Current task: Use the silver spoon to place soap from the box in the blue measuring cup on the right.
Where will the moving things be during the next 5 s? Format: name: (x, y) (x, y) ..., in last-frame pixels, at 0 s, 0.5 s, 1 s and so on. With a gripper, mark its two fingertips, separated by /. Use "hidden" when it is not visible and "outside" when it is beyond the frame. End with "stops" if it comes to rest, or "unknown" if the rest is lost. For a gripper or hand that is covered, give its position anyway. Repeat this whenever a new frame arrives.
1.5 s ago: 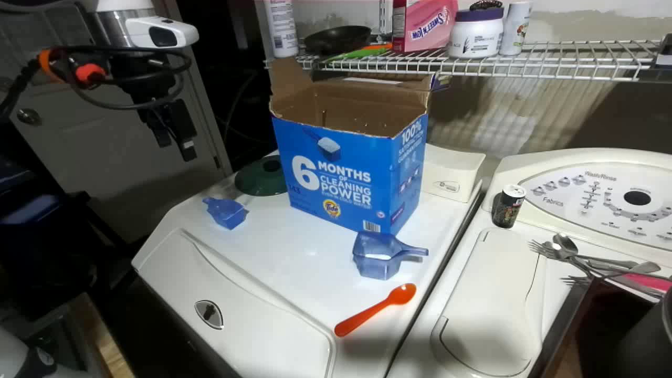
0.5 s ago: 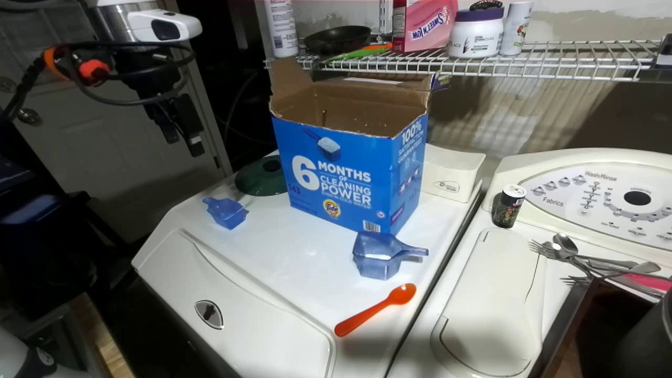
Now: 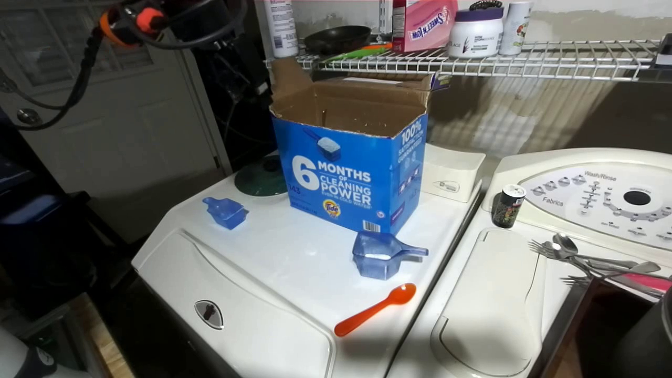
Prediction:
gripper: (269, 105)/(242, 100) (309, 89)/(275, 90) (330, 96)/(295, 97) (335, 108)/(300, 106) (340, 110)/(306, 107) (334, 113)/(308, 110) (334, 117)/(310, 113) (326, 119)/(319, 118) (322, 118)/(321, 118) (325, 120)/(324, 120) (332, 120)/(331, 119)

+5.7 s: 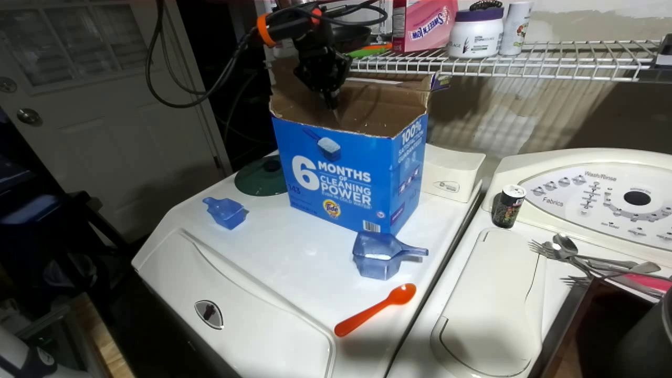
silver spoon: (345, 140) (347, 133) (348, 121) (345, 107) (341, 101) (328, 104) (329, 118) (330, 133) (331, 146) (332, 153) (332, 157)
gripper: (335, 108)/(334, 109) (336, 102)/(335, 103) (330, 90)/(329, 90) (322, 75)/(321, 76) (314, 66)/(313, 67) (306, 72)/(305, 72) (307, 92)/(306, 92) (313, 106)/(312, 106) (316, 116)/(315, 116) (321, 125)/(320, 125) (324, 128)/(323, 128)

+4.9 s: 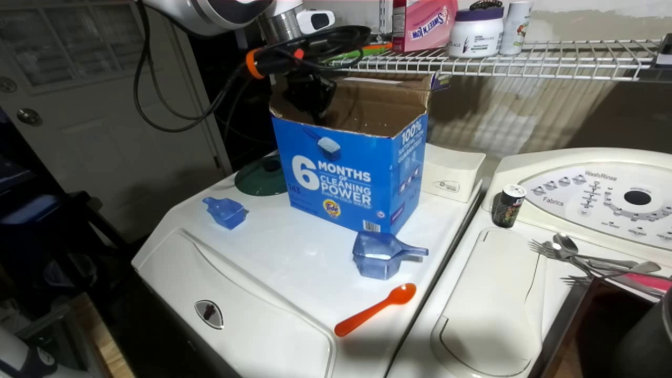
silver spoon: (332, 156) (333, 158) (337, 160) (345, 159) (354, 158) (362, 156) (363, 146) (365, 134) (365, 121) (358, 107) (351, 97)
gripper: (323, 127)/(322, 127) (325, 129)/(324, 129) (329, 131)/(328, 131) (336, 131)/(335, 131) (342, 129)/(341, 129) (347, 126)/(346, 126) (344, 117)/(343, 117) (343, 104)/(342, 105) (339, 92)/(338, 93) (328, 78)/(328, 79) (319, 69)/(318, 71)

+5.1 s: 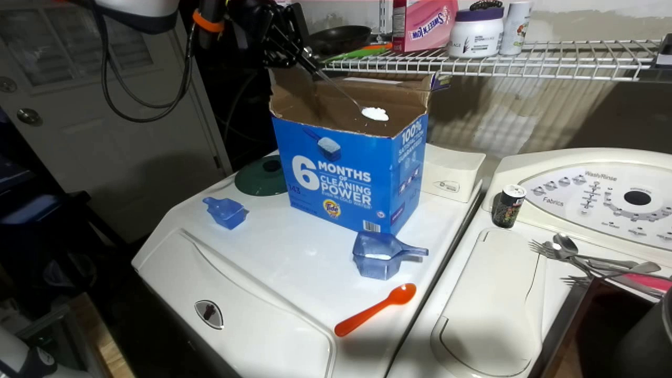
silver spoon: (350, 96) (340, 96) (330, 96) (320, 96) (310, 109) (304, 124) (303, 136) (303, 148) (304, 159) (308, 169) (315, 178)
gripper: (318, 68)/(317, 69) (309, 58)/(309, 59) (297, 57)/(296, 59) (284, 64)/(283, 66) (274, 76)/(274, 77) (269, 89)/(269, 91) (270, 103)/(270, 104) (271, 115)/(270, 116) (273, 126)/(272, 127) (277, 137)/(276, 138) (283, 148)/(282, 148)

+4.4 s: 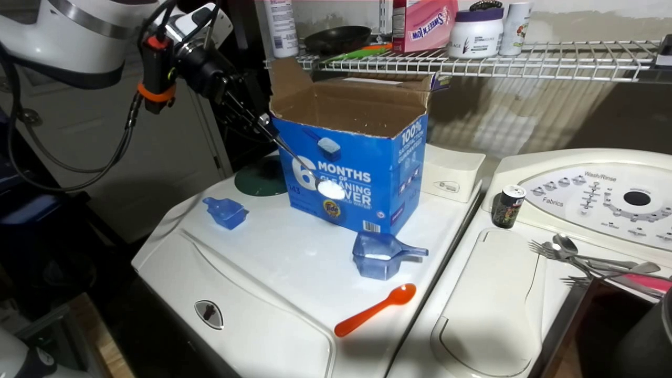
silver spoon: (307, 167) (313, 177) (320, 186) (324, 192) (329, 196) (334, 198) (338, 202) (342, 205) (345, 210) (349, 215) (354, 219)
gripper: (276, 134)/(275, 135) (282, 145)/(281, 146) (289, 150)/(288, 151) (295, 159)/(294, 160) (299, 164)/(298, 165) (305, 166)/(305, 166) (311, 170)/(311, 170) (316, 174)/(315, 175) (317, 179)/(315, 179) (320, 183)/(319, 183) (327, 182)/(326, 182)

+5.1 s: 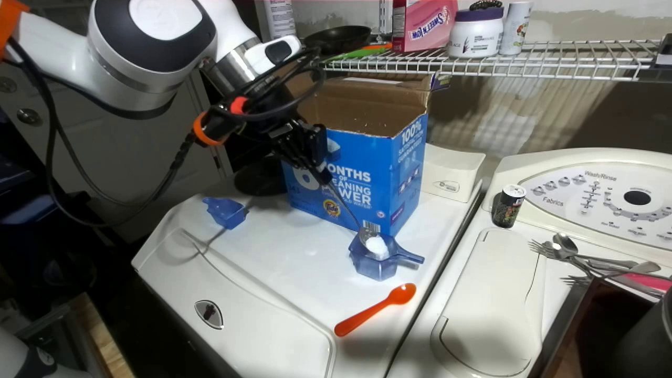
silver spoon: (355, 218) (355, 216) (355, 214) (355, 210) (355, 204) (356, 198) (355, 188) (354, 171) (354, 122) (355, 52) (342, 35)
gripper: (328, 181)/(327, 181) (331, 177)/(330, 177) (330, 174)/(329, 174) (333, 176)/(331, 176) (335, 176)/(333, 175) (335, 163)/(334, 163) (329, 154)/(327, 154) (320, 128)/(318, 129) (308, 76)/(307, 78) (303, 11)/(302, 14) (298, 1)/(297, 3)

